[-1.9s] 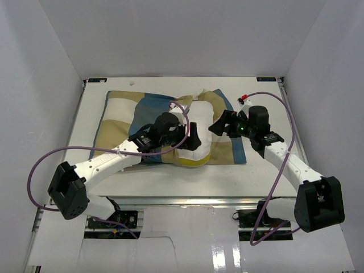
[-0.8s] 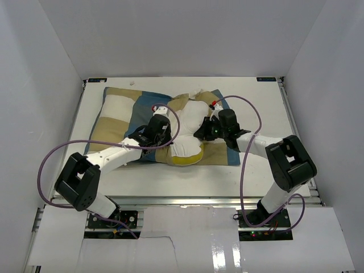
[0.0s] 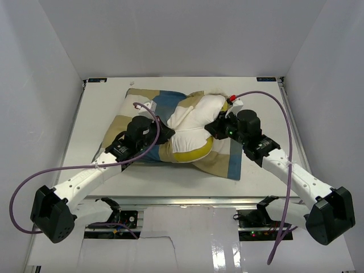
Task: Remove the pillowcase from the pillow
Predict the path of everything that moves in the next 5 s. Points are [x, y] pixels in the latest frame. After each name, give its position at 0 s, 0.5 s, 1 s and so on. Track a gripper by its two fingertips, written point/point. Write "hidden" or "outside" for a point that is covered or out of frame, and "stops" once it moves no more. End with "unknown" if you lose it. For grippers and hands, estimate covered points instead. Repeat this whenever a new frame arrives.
white pillow with yellow edge: [169, 126] [173, 131] [193, 134] [182, 141] [181, 146] [187, 140] [188, 142] [186, 137] [185, 135] [190, 130] [191, 130]
blue and tan checked pillowcase: [165, 130] [163, 138] [180, 142] [170, 146] [171, 150] [168, 145] [168, 146] [175, 139] [174, 137] [170, 136] [167, 139]
robot's left gripper: [172, 131]/[172, 131] [162, 140]/[162, 140] [155, 151]/[159, 150] [176, 112]/[189, 112] [194, 126]/[194, 126] [170, 112]/[170, 112] [159, 119]/[172, 116] [169, 150]/[182, 154] [175, 169]/[186, 171] [159, 161]/[159, 161] [139, 158]/[144, 156]
robot's right gripper: [208, 125]/[208, 125] [217, 121]/[217, 121] [232, 115]/[232, 115] [221, 137]/[221, 137] [220, 141]/[220, 141] [230, 138]/[230, 138] [233, 139]/[233, 139] [229, 134]/[229, 134] [228, 129]/[228, 129] [234, 119]/[234, 119] [237, 120]/[237, 120]

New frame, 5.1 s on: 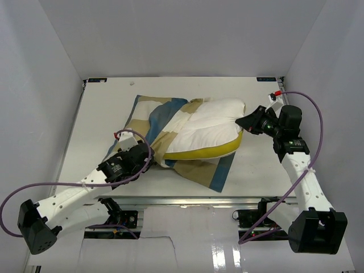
white pillow with yellow edge: [191, 130] [179, 140] [179, 141] [182, 140] [191, 138] [191, 139] [191, 136] [207, 124] [205, 127] [213, 133] [230, 141]
blue and tan checked pillowcase: [167, 140] [159, 139] [158, 140] [155, 141] [149, 144] [153, 140] [154, 136] [174, 135] [162, 140] [144, 131] [140, 132]
robot's left gripper: [137, 159]/[147, 155] [165, 119]/[184, 120] [171, 119]/[186, 123] [161, 116]/[161, 116] [141, 114]/[147, 113] [154, 142]/[171, 144] [154, 165]/[154, 165] [136, 136]/[136, 136] [104, 132]/[104, 132] [97, 113]/[97, 113] [84, 104]/[84, 104]
robot's right gripper: [237, 120]/[237, 120] [215, 142]/[215, 142] [215, 144]/[215, 144] [223, 140]/[223, 140] [240, 136]/[240, 136] [237, 133]/[237, 133] [236, 127]/[236, 127] [264, 117]/[264, 117] [262, 118]/[262, 118] [268, 117]/[268, 117] [282, 112]/[282, 112]

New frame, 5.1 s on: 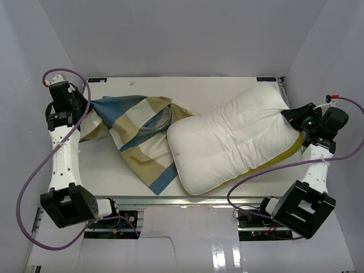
white pillow with yellow edge: [233, 142] [212, 126] [207, 133] [207, 134] [215, 131] [215, 131] [220, 130] [231, 124] [231, 126] [235, 129] [242, 132]
blue and tan checked pillowcase: [141, 133] [133, 136] [126, 135] [126, 135] [133, 139] [134, 139] [135, 139] [138, 136] [137, 136] [142, 134] [145, 130]
robot's left gripper: [90, 104]/[90, 104] [132, 125]/[140, 123] [140, 139]/[153, 136] [139, 155]/[151, 149] [137, 152]/[148, 145] [138, 154]/[150, 147] [137, 154]/[148, 147] [127, 151]/[137, 142] [142, 142]/[154, 137] [148, 150]/[160, 144] [132, 142]/[142, 135]
robot's right gripper: [282, 111]/[282, 111] [253, 83]/[258, 86] [214, 99]/[227, 99] [179, 164]/[191, 154] [212, 154]/[230, 151] [225, 148]/[241, 154] [233, 150]/[233, 150] [256, 129]/[265, 132] [216, 113]/[229, 111] [194, 147]/[205, 144] [205, 156]/[216, 153]

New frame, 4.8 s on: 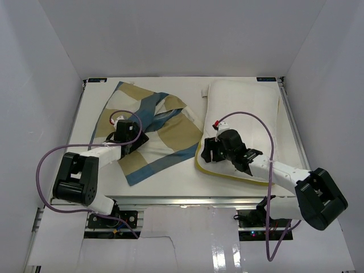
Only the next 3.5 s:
blue and tan checked pillowcase: [147, 131] [144, 129] [144, 129] [143, 129] [138, 126] [129, 122] stops
robot's left gripper: [137, 146]/[148, 138] [126, 140]/[136, 131] [124, 134]/[136, 127] [156, 147]/[168, 143] [140, 140]/[152, 134] [156, 141]/[170, 138] [150, 136]/[165, 139] [152, 142]/[166, 144]
robot's right gripper: [202, 154]/[213, 151] [208, 158]/[219, 155] [208, 159]/[220, 155] [209, 160]/[220, 156] [208, 160]/[220, 155] [207, 148]/[222, 142] [217, 142]/[234, 139] [217, 141]/[234, 137]

